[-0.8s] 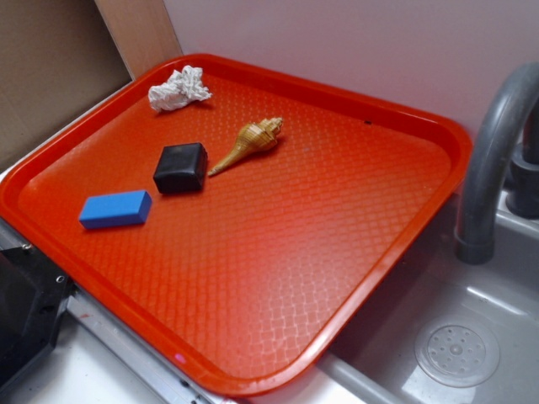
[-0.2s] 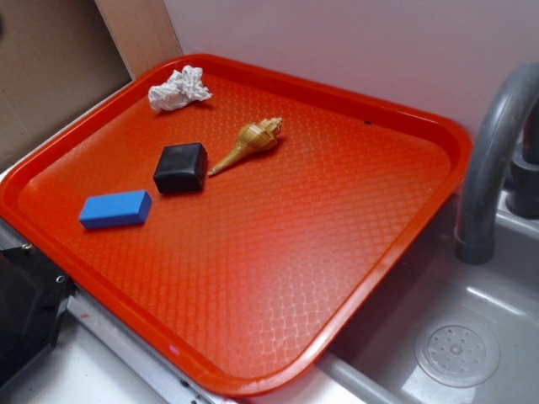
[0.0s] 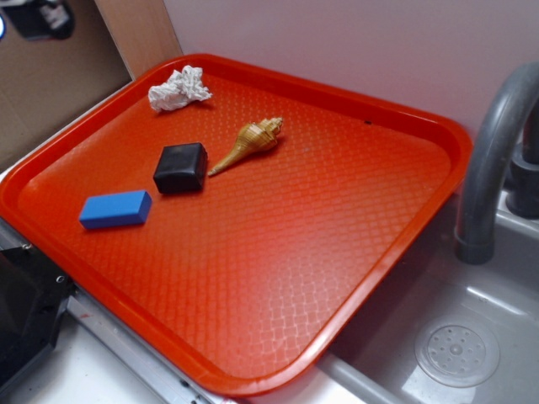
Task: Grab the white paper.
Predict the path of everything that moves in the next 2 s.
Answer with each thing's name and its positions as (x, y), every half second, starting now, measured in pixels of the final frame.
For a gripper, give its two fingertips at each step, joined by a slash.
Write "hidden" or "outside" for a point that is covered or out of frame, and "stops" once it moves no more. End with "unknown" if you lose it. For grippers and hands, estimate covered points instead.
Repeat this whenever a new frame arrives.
robot's right gripper: outside/(55, 22) (75, 47)/(133, 33) (125, 72)/(181, 60) (146, 80)/(198, 70) (170, 80)/(217, 74)

